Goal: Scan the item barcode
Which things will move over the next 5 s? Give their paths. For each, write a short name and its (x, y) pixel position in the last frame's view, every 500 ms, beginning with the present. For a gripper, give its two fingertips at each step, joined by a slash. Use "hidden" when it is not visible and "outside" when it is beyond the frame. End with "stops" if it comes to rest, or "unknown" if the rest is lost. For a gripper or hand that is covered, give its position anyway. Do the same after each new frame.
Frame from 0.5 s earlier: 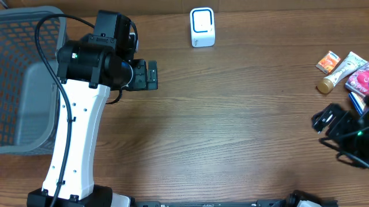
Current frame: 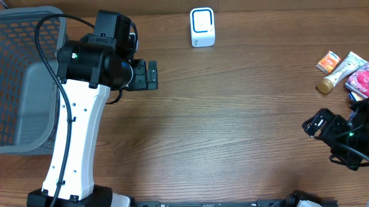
robot's left gripper: (120, 83)/(154, 80) (120, 83)/(154, 80) (120, 83)/(154, 80) (120, 83)/(154, 80) (120, 83)/(154, 80) (120, 83)/(154, 80) (120, 83)/(154, 80) (118, 80)/(152, 78) (122, 120)/(154, 123) (107, 129)/(139, 129) (106, 121)/(137, 120)
robot's right gripper: (303, 126)/(331, 148) (282, 118)/(313, 122) (274, 120)/(304, 117) (268, 116)/(298, 110) (271, 118)/(300, 115) stops

